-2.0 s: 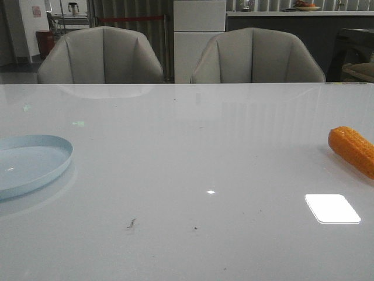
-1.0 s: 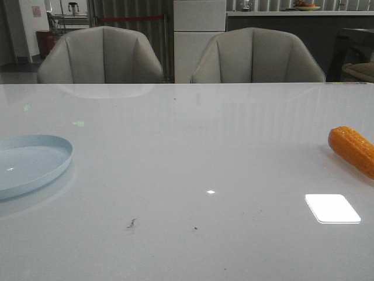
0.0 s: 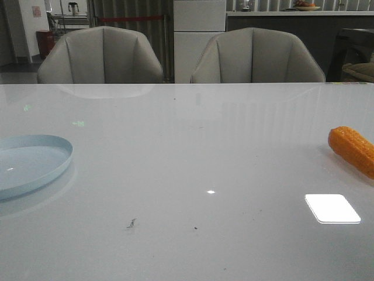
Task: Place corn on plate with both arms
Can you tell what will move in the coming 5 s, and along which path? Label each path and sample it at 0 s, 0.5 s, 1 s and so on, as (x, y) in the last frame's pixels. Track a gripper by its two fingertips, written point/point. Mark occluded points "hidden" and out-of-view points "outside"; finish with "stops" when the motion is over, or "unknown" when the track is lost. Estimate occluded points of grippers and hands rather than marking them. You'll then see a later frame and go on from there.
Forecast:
light blue plate: (9, 167) (9, 167) (9, 167) (9, 167) (9, 167) (9, 167) (9, 167) (12, 166) (12, 166) (20, 165) (80, 145)
robot's left gripper: outside outside outside outside outside outside outside outside outside outside (28, 151)/(34, 148)

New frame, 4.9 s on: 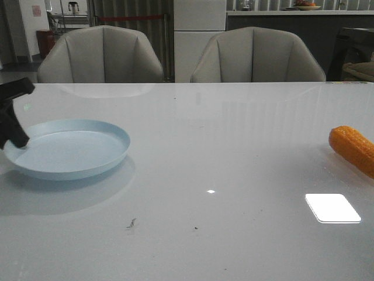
light blue plate: (67, 149) (166, 121) (195, 155) (193, 163) (192, 169) stops
robot's left gripper: (16, 157)/(22, 154) (116, 123)/(122, 121) (144, 156)/(150, 153) (131, 157)/(152, 152) (135, 104)/(155, 100) outside outside outside outside outside outside
robot's right gripper: outside outside outside outside outside outside outside outside (363, 72)/outside (356, 150)/outside (348, 156)/outside

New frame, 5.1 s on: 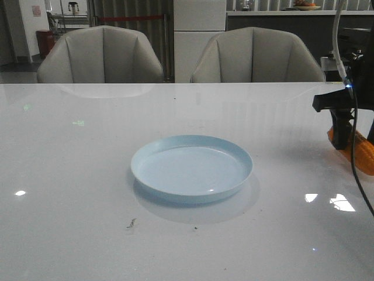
orange corn cob: (355, 150) (355, 150) (354, 150) (354, 150) (307, 138) (218, 121) (182, 137) (186, 167) (193, 164) (192, 163) (195, 162)
robot's right gripper: (348, 158)/outside (348, 163)/outside (348, 166)/outside (347, 164)/outside (296, 137)/(322, 134) (196, 124)/(221, 124) (162, 132)/(189, 130) (166, 175)/(192, 172) (162, 150)/(194, 146) (183, 11)/(217, 15) outside

